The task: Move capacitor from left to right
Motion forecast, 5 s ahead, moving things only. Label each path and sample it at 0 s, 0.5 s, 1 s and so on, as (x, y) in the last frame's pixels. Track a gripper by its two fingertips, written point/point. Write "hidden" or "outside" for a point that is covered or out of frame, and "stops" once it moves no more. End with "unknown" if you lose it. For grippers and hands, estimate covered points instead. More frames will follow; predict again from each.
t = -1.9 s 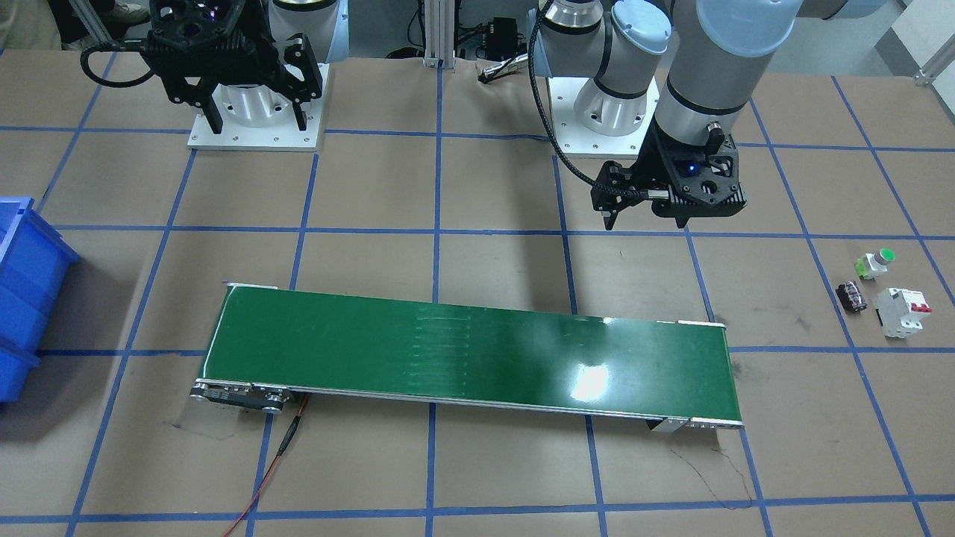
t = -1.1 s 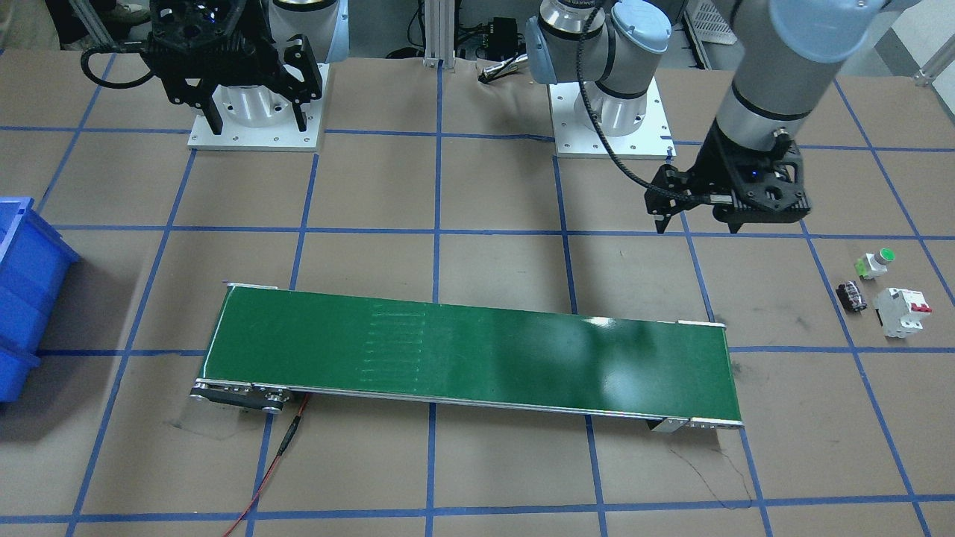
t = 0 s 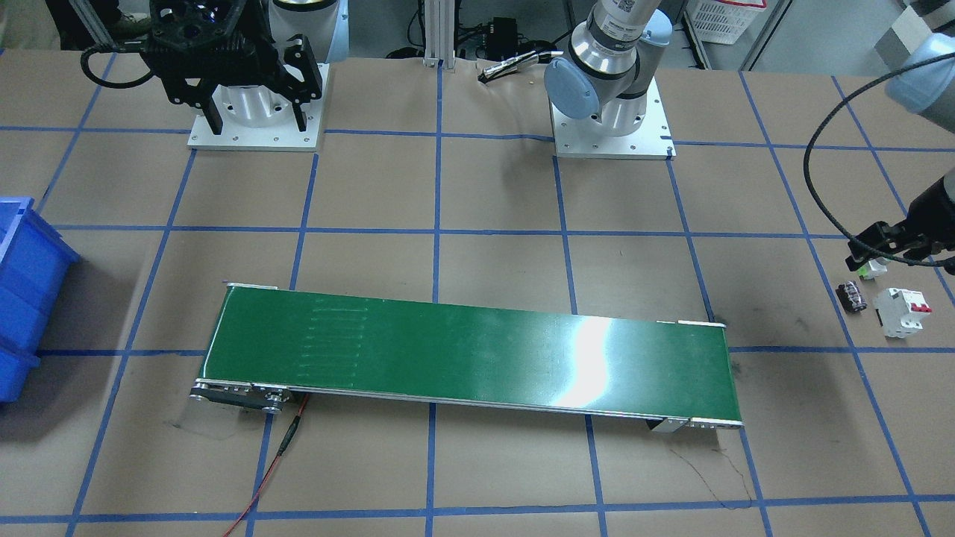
black cylindrical capacitor: (851, 297) (851, 297) (851, 297) (851, 297) (851, 297) (851, 297) (851, 297) (843, 298) (831, 300) (819, 303) (782, 326)
robot's left gripper: (904, 259)/(850, 264) (882, 290)/(833, 294) (873, 289)/(825, 293) (874, 291)/(827, 296) (865, 290)/(819, 295) (863, 290)/(817, 294) (853, 291)/(820, 294) (843, 292)/(827, 293) (846, 269)/(829, 270) (831, 289)/(810, 285) (778, 340)/(757, 337)

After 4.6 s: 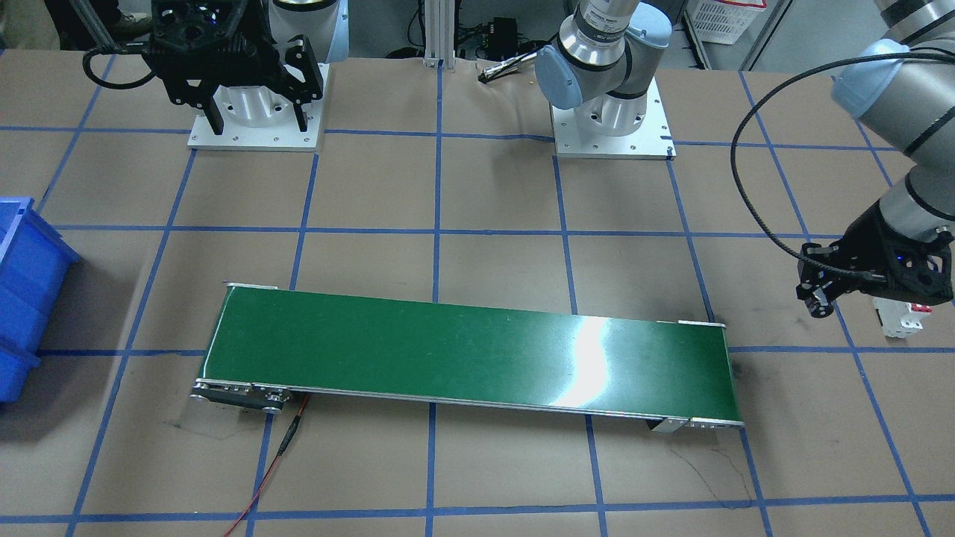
black cylindrical capacitor: (818, 303) (777, 329) (737, 356) (712, 369) (702, 370) (677, 368) (640, 365) (612, 362) (585, 360) (557, 358) (529, 356)
robot's left gripper: (824, 295)/(803, 292) (772, 345)/(751, 341) (735, 361)/(716, 359) (719, 365)/(699, 363) (736, 338)/(680, 336) (740, 268)/(675, 267) (736, 242)/(671, 242) stops
robot's right gripper: (301, 129)/(224, 132) (301, 129)/(224, 132) (301, 129)/(224, 132) (304, 138)/(228, 142) (308, 164)/(232, 168) (318, 230)/(246, 235) (311, 298)/(246, 304) (301, 313)/(241, 320) stops

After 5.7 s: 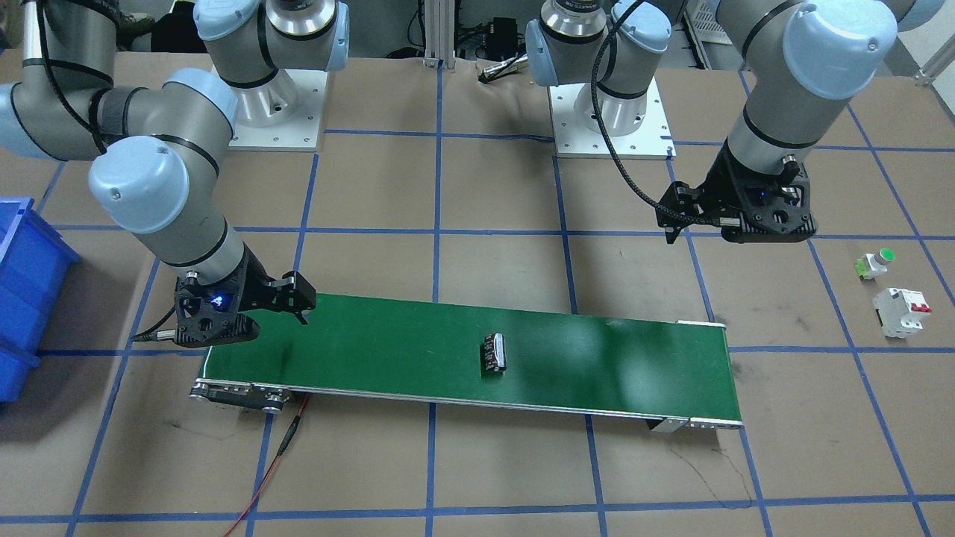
black cylindrical capacitor: (494, 354) (466, 350) (438, 348) (412, 346) (384, 343) (356, 341) (327, 339) (298, 338) (273, 335) (211, 335) hidden
robot's right gripper: (303, 317)/(243, 326) (304, 318)/(244, 326) (304, 318)/(245, 327) (307, 324)/(248, 333) (309, 329)/(249, 337) (309, 332)/(249, 339) (310, 332)/(251, 339) (307, 332)/(252, 338) (291, 321)/(249, 324) (243, 320)/(221, 321) (103, 304)/(77, 304)

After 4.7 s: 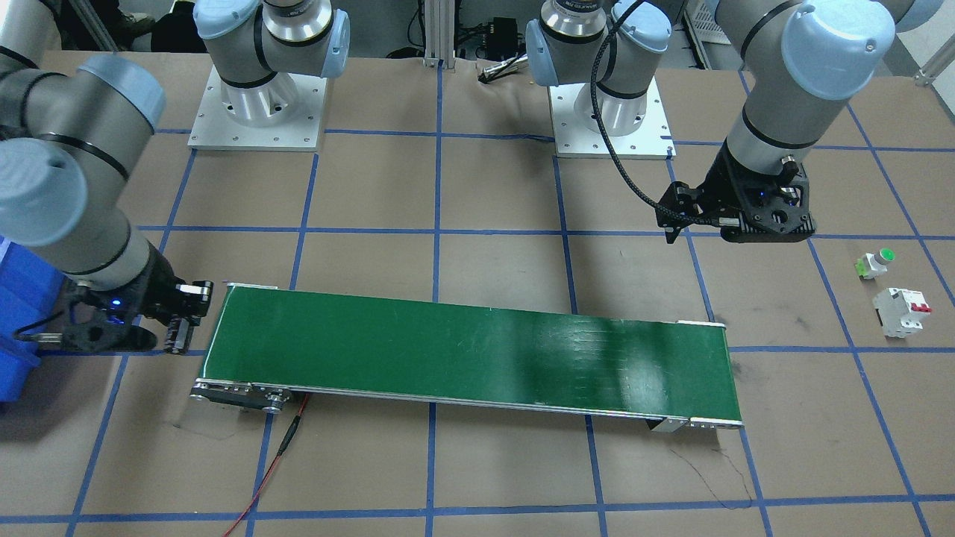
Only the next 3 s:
robot's right gripper: (200, 318)/(177, 318) (31, 289)/(4, 290) outside outside outside (99, 180)/(19, 193) (218, 164)/(138, 167)

